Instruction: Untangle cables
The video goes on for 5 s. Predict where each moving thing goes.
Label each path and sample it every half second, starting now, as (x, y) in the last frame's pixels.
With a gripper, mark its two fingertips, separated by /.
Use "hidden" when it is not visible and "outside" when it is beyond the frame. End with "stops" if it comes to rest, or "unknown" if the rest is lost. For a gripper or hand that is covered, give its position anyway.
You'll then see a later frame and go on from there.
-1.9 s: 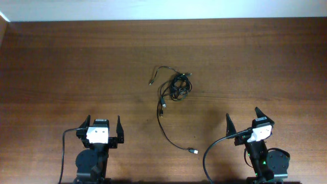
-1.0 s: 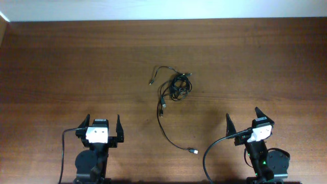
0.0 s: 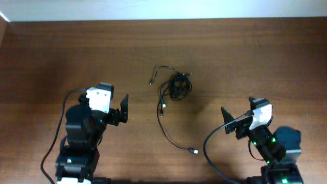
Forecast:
black cable with small plugs: (174, 88) (174, 88) (174, 88) (171, 86) (157, 75) (158, 76) (149, 70) (151, 70) (153, 72) (150, 73) (146, 73)
long black cable with silver plug: (175, 102) (175, 102) (175, 102) (173, 101) (162, 93) (163, 94) (153, 77) (154, 71) (156, 73) (154, 74) (153, 75)
black cable with large USB plug: (176, 90) (176, 90) (176, 90) (174, 88) (158, 77) (159, 77) (152, 71) (155, 69) (157, 71) (154, 71) (151, 72)
robot's left gripper: (99, 90)/(127, 96) (124, 63)/(146, 68) (170, 75)/(183, 80) (170, 80)/(178, 82) (152, 64)/(152, 64) (155, 65)/(155, 66) (126, 58)/(126, 58) (150, 62)/(151, 62) (149, 64)/(149, 64) (154, 69)/(154, 69) (132, 66)/(132, 66)
robot's right gripper: (223, 108)/(249, 98) (220, 78)/(244, 73) (212, 87)/(232, 85) (212, 87)/(232, 86) (188, 65)/(202, 67) (163, 75)/(169, 76) (210, 68)/(210, 68) (163, 74)/(169, 74) (165, 69)/(172, 70) (169, 75)/(169, 75) (238, 64)/(238, 64)

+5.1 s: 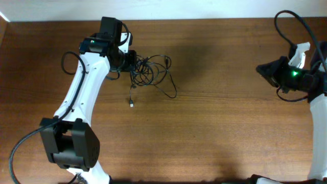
black cable with small plugs: (146, 74) (155, 76) (160, 76) (157, 71) (165, 73) (165, 75) (162, 75) (160, 75) (172, 75) (175, 79) (174, 76)
long black cable with silver plug: (152, 76) (160, 77) (165, 76) (165, 72) (171, 75) (168, 75) (172, 79) (177, 83) (185, 84) (189, 89) (189, 86)
black cable with large USB plug: (151, 73) (159, 74) (163, 74) (163, 70) (170, 72) (168, 72) (169, 74) (171, 77) (180, 80) (187, 86) (187, 84)
robot's left gripper: (131, 66)/(131, 66) (153, 63)/(153, 63) (153, 56)/(153, 56) (145, 57)/(145, 57) (159, 60)/(159, 60) (166, 62)/(166, 62) (162, 62)/(162, 62) (144, 62)/(144, 62) (162, 62)/(162, 62) (166, 64)/(166, 64) (168, 64)/(168, 64)
robot's right gripper: (256, 68)/(257, 68) (163, 59)/(172, 64) (203, 59)/(203, 60) (245, 64)/(250, 69) (167, 62)/(175, 69) (172, 58)/(177, 62) (177, 64)/(177, 64) (244, 82)/(244, 82) (221, 63)/(238, 71) (172, 64)/(177, 67) (172, 65)/(172, 65)

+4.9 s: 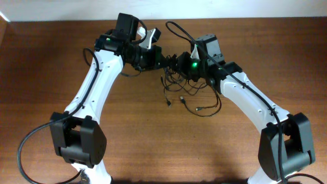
black cable with small plugs: (175, 78) (171, 66) (182, 97) (183, 99) (184, 99) (183, 86) (177, 70) (129, 59) (147, 64) (174, 73) (188, 78)
long black cable with silver plug: (189, 88) (186, 77) (194, 97) (195, 98) (196, 98) (192, 87) (185, 75) (138, 62) (154, 65) (181, 73) (197, 79)
black cable with large USB plug: (187, 86) (189, 78) (197, 93) (198, 94) (199, 94) (195, 84) (187, 72) (141, 59) (159, 63) (185, 72) (199, 79)
robot's left gripper: (168, 64)/(168, 64) (142, 61)/(150, 60) (155, 62)/(169, 73) (177, 98)/(181, 101) (178, 98)/(182, 99) (177, 65)/(177, 65) (177, 54)/(177, 54) (121, 42)/(121, 42) (147, 46)/(147, 46) (168, 66)/(181, 72) (180, 75)/(190, 82)
robot's right gripper: (170, 64)/(173, 67) (202, 60)/(202, 60) (220, 76)/(239, 85) (220, 73)/(240, 82) (220, 73)/(240, 82) (197, 65)/(212, 73) (178, 72)/(180, 73) (206, 56)/(206, 56) (250, 42)/(250, 42) (254, 42)/(258, 43) (254, 43)/(257, 45)

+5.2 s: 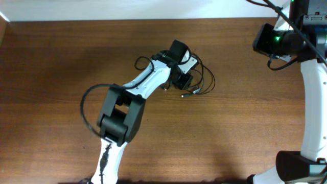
black cable with small plugs: (188, 78) (166, 62) (159, 51) (155, 41) (150, 33) (140, 38) (131, 70) (140, 77) (145, 80) stops
long black cable with silver plug: (197, 79) (181, 65) (170, 57) (175, 51) (181, 47) (187, 54) (180, 78) (186, 84) (190, 86) stops
black cable with large USB plug: (199, 79) (186, 61) (173, 50) (177, 47) (183, 45) (192, 52) (174, 75) (190, 80) (198, 82) stops
robot's left gripper: (183, 80)/(190, 85) (181, 54)/(181, 54) (166, 25)/(166, 25) (143, 5)/(143, 5) outside (79, 7)/(79, 7) (123, 20)/(123, 20) (162, 56)/(174, 58) (139, 53)/(159, 60) (159, 70)/(173, 80) (168, 81)/(168, 81)
robot's right gripper: (254, 43)/(257, 45) (237, 43)/(240, 45) (170, 34)/(177, 37) (184, 57)/(184, 57) (261, 66)/(262, 66) (299, 79)/(299, 79) (240, 41)/(240, 41) (215, 56)/(218, 56) (209, 55)/(232, 61) stops

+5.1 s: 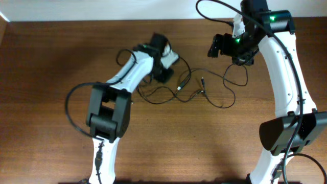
black cable with small plugs: (146, 81) (102, 43) (117, 43) (105, 49) (67, 54) (29, 60) (21, 72) (41, 86) (34, 93) (30, 98) (30, 100)
long black cable with silver plug: (191, 86) (192, 77) (189, 78) (188, 79) (212, 75) (236, 70) (245, 66) (236, 64) (226, 67) (206, 78) (198, 89)
black cable with large USB plug: (199, 82) (207, 79) (207, 80) (208, 82) (216, 85) (224, 89) (229, 91) stops
robot's left gripper: (166, 77)/(166, 77) outside outside outside outside outside outside outside (20, 93)/(41, 76) (79, 42)/(101, 36) (183, 63)/(199, 74)
robot's right gripper: (209, 54)/(232, 61) (197, 47)/(216, 52) (163, 47)/(181, 50) (122, 70)/(134, 69) (153, 64)/(153, 64) (283, 47)/(283, 47) (269, 49)/(269, 49) (255, 50)/(255, 50) (253, 51)/(253, 51) (182, 46)/(203, 46) (262, 37)/(286, 49)

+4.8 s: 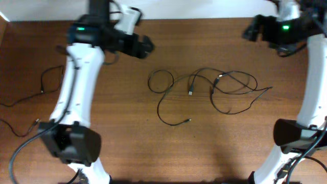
long black cable with silver plug: (198, 89) (198, 89) (186, 89) (168, 89) (126, 89) (94, 90) (68, 91) (42, 92) (32, 92) stops
black cable with large USB plug: (229, 91) (229, 91) (229, 91) (229, 91) (229, 91) (229, 91) (230, 92) (231, 92) (238, 94) (218, 86) (87, 36)
robot's left gripper: (136, 41)/(156, 48) (225, 82)/(231, 101) (235, 92)/(237, 101) (210, 51)/(210, 51) (159, 15)/(159, 15) outside (26, 60)/(53, 52) (191, 77)/(207, 90) (209, 88)/(216, 95) (214, 94)/(214, 94) (50, 24)/(50, 24)
robot's right gripper: (247, 35)/(271, 45) (262, 38)/(286, 50) (261, 40)/(285, 52) (261, 40)/(286, 51) (261, 40)/(286, 51) (261, 40)/(286, 51) (261, 40)/(286, 51) (262, 41)/(287, 52) stops

